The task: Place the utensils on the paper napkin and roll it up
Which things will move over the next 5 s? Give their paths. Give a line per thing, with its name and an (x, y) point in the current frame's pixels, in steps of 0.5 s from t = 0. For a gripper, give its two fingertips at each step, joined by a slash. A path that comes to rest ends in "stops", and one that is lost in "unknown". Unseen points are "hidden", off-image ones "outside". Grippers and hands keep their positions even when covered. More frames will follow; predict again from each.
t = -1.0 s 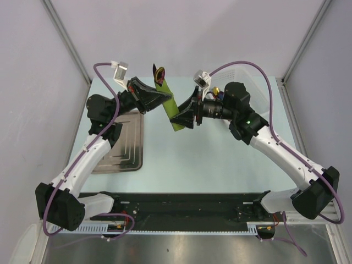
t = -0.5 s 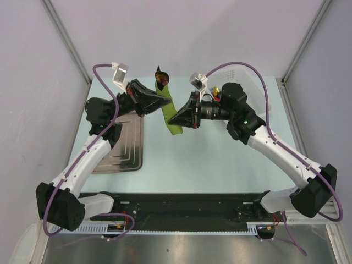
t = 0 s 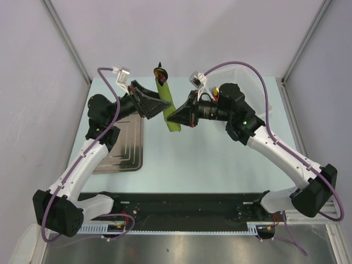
green napkin roll with utensils: (167, 100) (166, 95) (165, 95) (166, 93) (166, 92) (166, 92) (166, 92) (164, 89) (167, 87) (180, 82) (194, 80)
robot's left gripper: (167, 96)/(170, 102) (169, 105)/(169, 110) (169, 106)/(169, 106) (170, 104)/(170, 104) (170, 104)/(170, 104) (170, 103)/(170, 103) (170, 104)/(170, 104) (169, 100)/(169, 100) (169, 99)/(169, 99) (170, 97)/(169, 98) (168, 95)/(172, 104)
robot's right gripper: (168, 117)/(168, 117) (165, 113)/(165, 113) (164, 114)/(164, 114) (163, 118)/(166, 111) (164, 116)/(164, 116) (163, 119)/(165, 115) (163, 121)/(165, 116) (168, 113)/(173, 104) (167, 106)/(170, 101) (169, 104)/(169, 104) (203, 92)/(203, 92)

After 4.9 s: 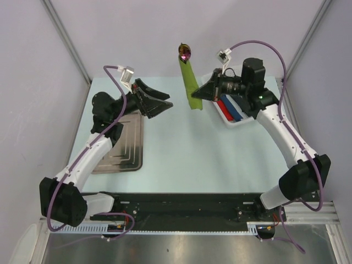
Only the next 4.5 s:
green napkin roll with utensils: (190, 78) (207, 87) (225, 95) (227, 101) (223, 104) (223, 106) stops
robot's left gripper: (169, 95)/(172, 103) (168, 101)/(174, 110) (170, 106)/(176, 114) (171, 109)/(177, 115) (172, 110)/(178, 115) (172, 110)/(178, 115) (172, 110)/(178, 115) (171, 110)/(178, 114) (158, 96)/(168, 99) (135, 93)/(150, 94)
robot's right gripper: (193, 94)/(193, 94) (237, 91)/(237, 91) (237, 104)/(237, 104) (229, 112)/(229, 112) (227, 114)/(227, 114) (226, 114)/(227, 115) (225, 112)/(229, 113) (226, 110)/(233, 111) (229, 91)/(238, 90) (234, 103)/(247, 103)

